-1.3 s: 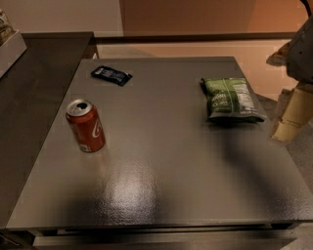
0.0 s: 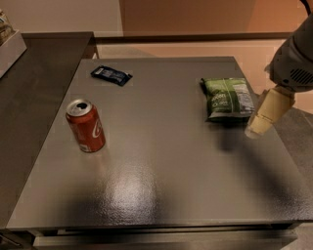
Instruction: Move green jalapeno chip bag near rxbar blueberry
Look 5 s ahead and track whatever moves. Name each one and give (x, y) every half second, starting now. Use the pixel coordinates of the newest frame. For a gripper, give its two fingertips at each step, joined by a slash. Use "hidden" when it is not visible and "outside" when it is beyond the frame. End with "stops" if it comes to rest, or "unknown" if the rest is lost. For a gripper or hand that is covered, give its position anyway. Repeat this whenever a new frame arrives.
green jalapeno chip bag: (231, 100) (231, 100) (231, 100) (231, 100) (231, 99) (232, 96) (233, 92) (230, 88) (217, 83) (200, 75) (185, 68)
robot gripper with tan fingers: (250, 135)/(266, 70) (241, 130)/(265, 74) (235, 126)/(261, 77) (231, 123)/(257, 80) (228, 121)/(252, 83) (229, 116)/(246, 88) (232, 105)/(239, 93) (231, 94)/(234, 90) (221, 84)/(224, 81) (207, 77)/(209, 73) (192, 71)/(195, 67)

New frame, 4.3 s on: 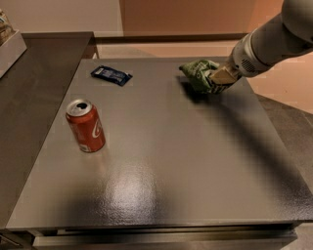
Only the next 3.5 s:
green jalapeno chip bag: (205, 77) (190, 70) (175, 67) (162, 67) (152, 68) (149, 72) (149, 75) (150, 78)
robot gripper with tan fingers: (211, 79)/(214, 75) (197, 73)/(200, 69) (182, 70)/(185, 66) (168, 69)/(171, 65) (159, 70)/(162, 66) (156, 73)/(159, 68) (153, 84)/(161, 65) (151, 93)/(163, 62)

